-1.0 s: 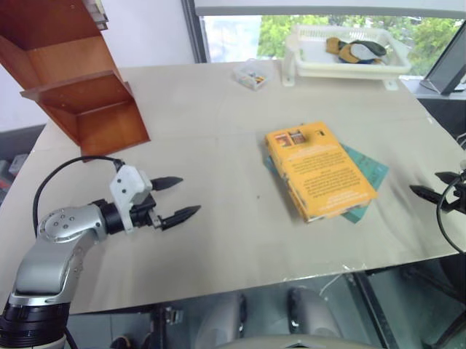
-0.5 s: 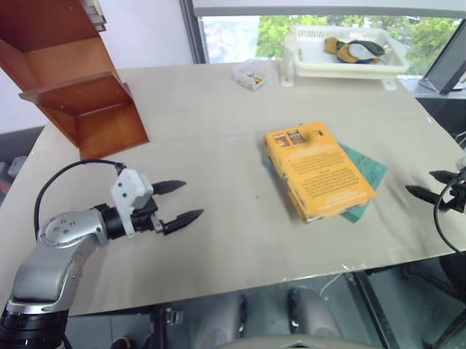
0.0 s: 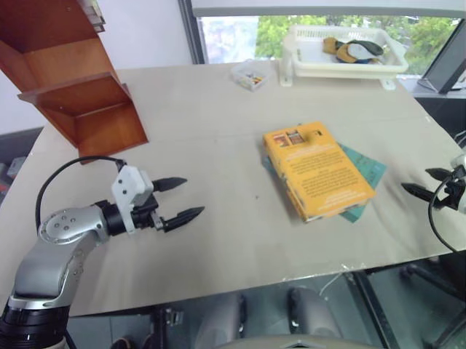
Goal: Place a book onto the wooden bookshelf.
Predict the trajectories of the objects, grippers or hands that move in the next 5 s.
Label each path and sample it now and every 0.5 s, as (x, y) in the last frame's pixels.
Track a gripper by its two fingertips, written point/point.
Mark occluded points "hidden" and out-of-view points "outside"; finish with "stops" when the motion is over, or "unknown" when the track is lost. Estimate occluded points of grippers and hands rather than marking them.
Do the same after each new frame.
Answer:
orange hardcover book: (317, 170) (302, 172) (285, 166) (270, 157) (276, 157) (280, 156) (280, 156) (282, 156) (285, 154) (286, 149) (281, 74)
teal hardcover book: (325, 170) (308, 171) (295, 168) (286, 164) (293, 163) (298, 163) stops
left gripper: (187, 180)/(205, 207) (187, 181)/(204, 210) (188, 181)/(205, 210) (193, 177)/(208, 207) (206, 169)/(218, 184) (226, 157)/(232, 156) (247, 157)/(247, 155) (262, 160)/(265, 156) (265, 158)/(268, 152) (264, 158)/(267, 151) (257, 90)/(262, 92)
right gripper: (424, 169)/(401, 183) (390, 155)/(367, 166) (368, 154)/(349, 164) (351, 153)/(333, 164) (367, 156)/(347, 174) (381, 164)/(359, 187) (389, 182)/(366, 209) (381, 193)/(363, 226) (383, 193)/(365, 226) (386, 190)/(367, 224) (389, 170)/(371, 201)

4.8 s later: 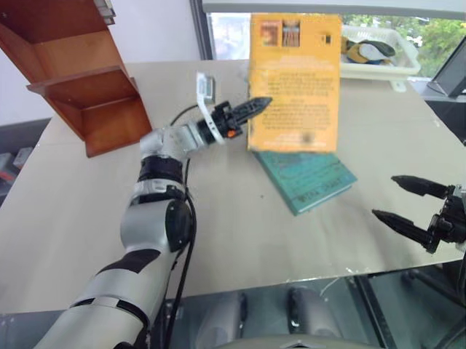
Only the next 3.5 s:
orange hardcover book: (294, 83) (262, 60) (182, 52) (135, 36) (102, 55) (97, 56) (94, 60) (93, 64)
left gripper: (268, 106)/(272, 99) (241, 65)/(248, 82) (172, 42)/(173, 63) (127, 28)/(129, 48) (95, 44)/(98, 64) (90, 47)/(93, 66) (82, 47)/(86, 69) (70, 42)/(56, 74)
right gripper: (391, 177)/(372, 211) (385, 158)/(369, 187) (377, 135)/(367, 163) (370, 136)/(360, 164) (376, 135)/(376, 165) (386, 122)/(393, 156) (392, 116)/(404, 152) (394, 120)/(405, 156)

